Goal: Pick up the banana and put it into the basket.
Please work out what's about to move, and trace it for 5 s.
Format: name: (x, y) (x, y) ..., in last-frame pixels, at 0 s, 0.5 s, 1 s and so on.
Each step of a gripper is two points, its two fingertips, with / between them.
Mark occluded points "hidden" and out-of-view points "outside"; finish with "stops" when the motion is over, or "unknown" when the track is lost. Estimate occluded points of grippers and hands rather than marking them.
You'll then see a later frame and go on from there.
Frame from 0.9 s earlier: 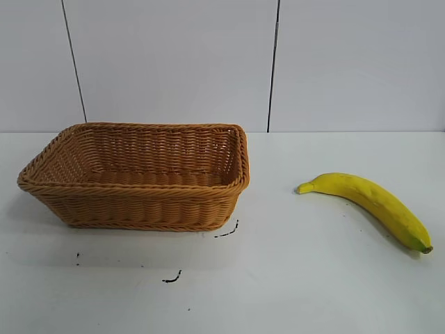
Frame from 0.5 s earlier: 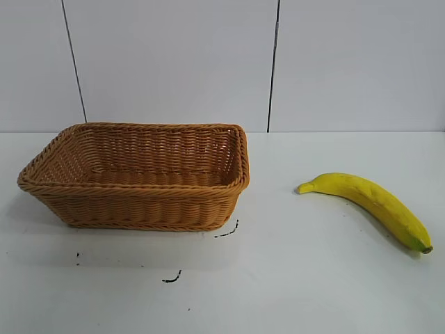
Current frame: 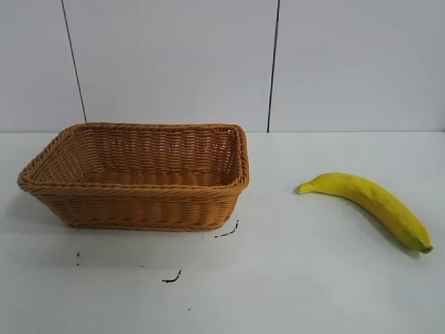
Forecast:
yellow banana: (374, 202) (374, 202) (374, 202) (374, 202) (374, 202) (374, 202) (373, 202) (375, 174) (361, 117) (287, 82) (224, 66)
black robot gripper: outside outside outside (407, 116)/(444, 99) (383, 139)/(435, 120) (363, 187)/(412, 168) (357, 214)/(396, 197) (367, 185)/(394, 169) (354, 128)/(380, 112) (283, 95)/(305, 78) (221, 79)/(240, 62)

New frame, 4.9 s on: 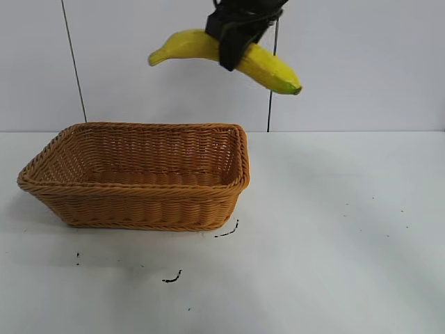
yellow banana: (230, 56) (205, 99) (179, 142) (158, 176) stops
black robot gripper: (229, 70)/(248, 53) (198, 106)/(216, 90) (167, 142)/(184, 127) (152, 163)/(172, 150) (201, 125)/(240, 114) (284, 102)/(335, 95) (354, 94)/(410, 91) (412, 95)/(438, 93) outside outside outside

